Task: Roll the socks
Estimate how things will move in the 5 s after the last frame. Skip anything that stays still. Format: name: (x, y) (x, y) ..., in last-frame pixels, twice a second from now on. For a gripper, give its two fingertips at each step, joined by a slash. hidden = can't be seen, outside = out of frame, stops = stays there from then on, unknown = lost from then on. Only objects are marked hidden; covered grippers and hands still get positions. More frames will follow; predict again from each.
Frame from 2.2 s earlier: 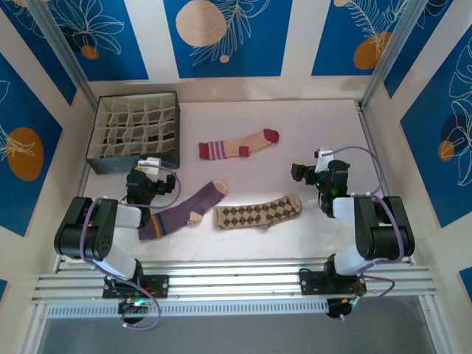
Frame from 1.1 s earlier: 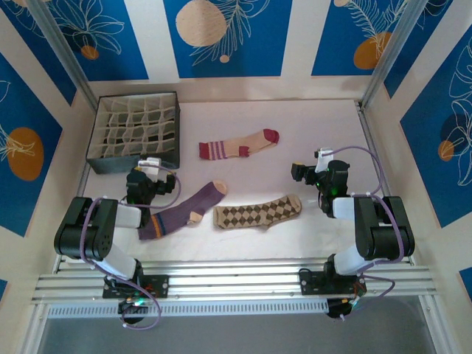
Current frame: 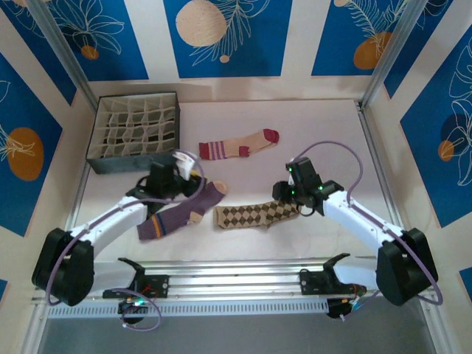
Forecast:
brown argyle socks: (258, 214) (257, 208) (263, 200) (262, 200) (262, 200) (261, 200) (263, 204) (263, 206) (264, 206) (264, 204) (267, 199)
robot's left gripper: (197, 175)/(205, 179) (224, 213)/(226, 214) (238, 218)/(242, 219) (222, 200)/(229, 200) (206, 203)/(213, 201) (207, 202)/(215, 202) (219, 211)/(223, 218) (236, 223)/(238, 234) (243, 230)/(243, 230) (247, 233)/(247, 233) (255, 224)/(255, 224)
robot's right gripper: (277, 191)/(286, 192) (285, 211)/(289, 212) (282, 181)/(287, 182) (255, 204)/(265, 200) (230, 232)/(239, 222) (235, 229)/(236, 229) (244, 231)/(244, 231) (245, 234)/(245, 234) (246, 230)/(252, 229) (265, 216)/(267, 216) (262, 203)/(269, 204)

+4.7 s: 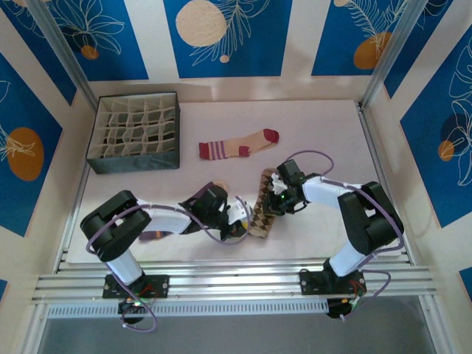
robot's left gripper: (249, 231)/(249, 231) (256, 224)/(256, 224) (256, 226)/(256, 226) (256, 225)/(256, 225) (251, 220)/(252, 223) (253, 221)/(253, 229) (255, 225)/(253, 235) (260, 227)/(260, 227) (262, 233)/(262, 233) (259, 231)/(259, 231) (257, 231)/(257, 231)
robot's right gripper: (264, 212)/(266, 212) (266, 212)/(274, 213) (269, 225)/(277, 228) (268, 220)/(273, 221) (270, 222)/(273, 223) (271, 222)/(273, 223) (270, 223)/(273, 223) (267, 224)/(274, 225) (274, 223)/(278, 225) (267, 224)/(273, 226) (260, 229)/(268, 230)

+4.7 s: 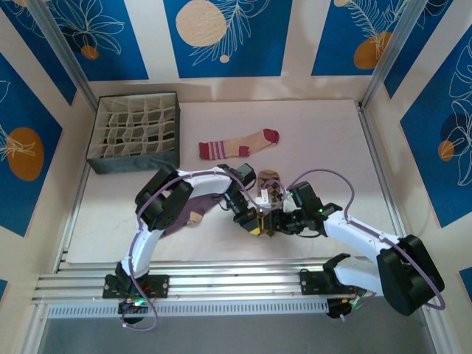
robot's left gripper: (258, 232)/(258, 232) (256, 229)/(256, 229) (253, 228)/(254, 228) (247, 219)/(247, 230) (253, 221)/(253, 230) (258, 224)/(258, 224) (258, 217)/(258, 217) (254, 217)/(254, 219) (260, 223)/(258, 231) stops
robot's right gripper: (263, 226)/(270, 227) (259, 231)/(268, 232) (262, 229)/(263, 229) (262, 228)/(262, 228) (264, 227)/(264, 227) (263, 224)/(272, 226) (269, 225)/(276, 226) (273, 225)/(274, 225) stops

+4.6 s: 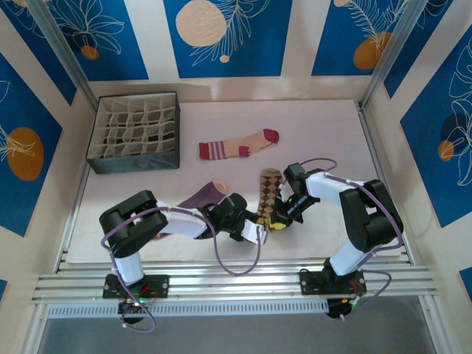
brown argyle socks: (270, 200) (271, 201) (272, 202) (273, 203) (277, 206) (278, 208) (277, 208) (274, 207) stops
robot's left gripper: (262, 223)/(259, 233) (262, 223)/(259, 233) (261, 223)/(259, 232) (263, 220)/(260, 230) (263, 225)/(263, 225) (265, 226)/(265, 226) (265, 226)/(265, 226) (257, 223)/(256, 228) (251, 215)/(250, 225) (256, 222)/(254, 230) (260, 225)/(260, 226)

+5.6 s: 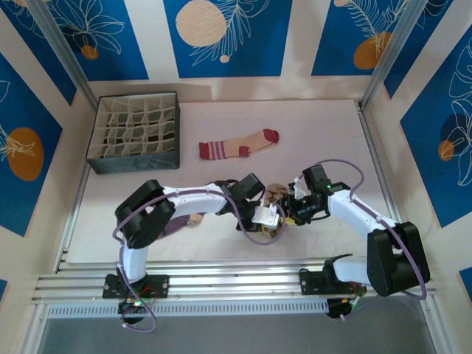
brown argyle socks: (275, 212) (277, 223) (269, 209) (270, 208) (269, 207) (267, 206) (265, 204) stops
robot's left gripper: (263, 228)/(263, 228) (265, 237)/(265, 237) (264, 219)/(264, 219) (265, 219)/(265, 219) (265, 219)/(265, 219) (265, 219)/(265, 219) (259, 213)/(260, 218) (259, 214)/(260, 224) (261, 217)/(261, 223) (262, 216)/(262, 216) (259, 215)/(259, 215)
robot's right gripper: (272, 215)/(281, 220) (276, 212)/(284, 216) (273, 230)/(280, 234) (277, 222)/(284, 226) (273, 213)/(280, 216) (275, 217)/(276, 218) (272, 215)/(272, 215) (270, 215)/(270, 215) (269, 215)/(269, 215) (265, 213)/(276, 215) (263, 213)/(271, 215)

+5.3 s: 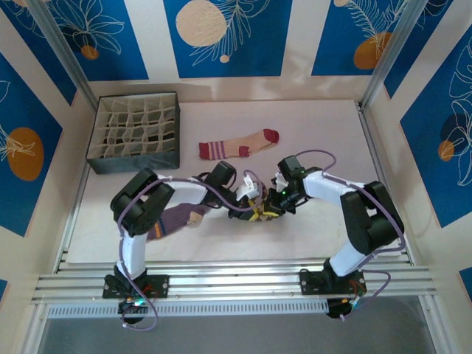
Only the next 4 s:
robot's left gripper: (256, 213)/(257, 216) (254, 215)/(255, 226) (255, 211)/(256, 223) (259, 216)/(259, 216) (258, 211)/(258, 211) (251, 209)/(253, 216) (259, 210)/(259, 223) (259, 211)/(259, 211) (256, 210)/(256, 210)
robot's right gripper: (266, 213)/(266, 213) (264, 213)/(265, 214) (264, 214)/(265, 214) (262, 210)/(272, 213) (263, 206)/(271, 209) (264, 208)/(264, 208) (264, 208)/(264, 208) (264, 207)/(266, 208) (266, 205)/(276, 209)

